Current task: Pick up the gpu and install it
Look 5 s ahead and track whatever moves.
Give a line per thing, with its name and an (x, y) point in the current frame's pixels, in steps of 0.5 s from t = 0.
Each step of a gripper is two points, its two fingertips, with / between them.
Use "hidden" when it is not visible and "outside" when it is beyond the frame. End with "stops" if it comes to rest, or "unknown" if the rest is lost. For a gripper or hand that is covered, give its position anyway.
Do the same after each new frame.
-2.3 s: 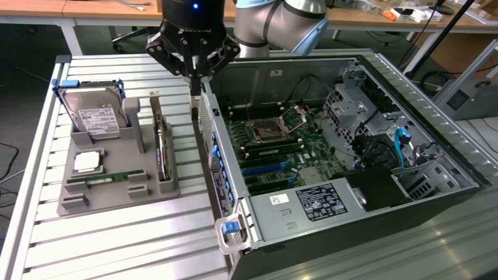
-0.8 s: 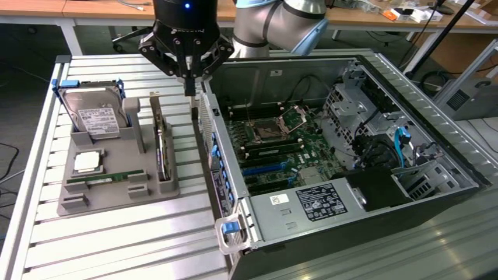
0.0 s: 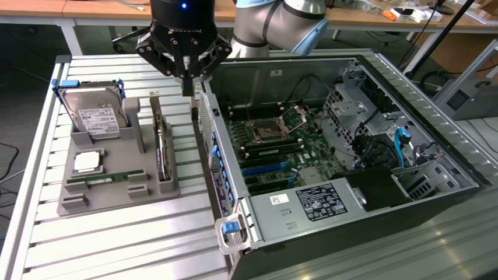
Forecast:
gripper: (188, 91)/(188, 91) (186, 91)/(186, 91) (184, 91)/(184, 91) (183, 91)/(183, 91) (181, 91)/(181, 91) (180, 91)/(180, 91) (179, 92)/(178, 92) (177, 92)/(177, 92) (175, 92)/(175, 92) stops

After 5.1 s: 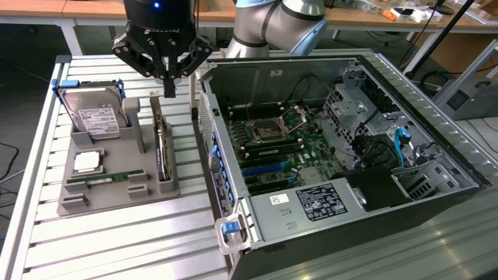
gripper: (171, 92)/(171, 92) (168, 92)/(167, 92) (158, 93)/(158, 93) (157, 93)/(157, 93) (157, 93)/(157, 93) (158, 93)/(156, 93) (164, 93)/(150, 94) (164, 93)/(150, 94) (164, 93)/(150, 94) (167, 93)/(147, 94) (168, 93)/(146, 94)

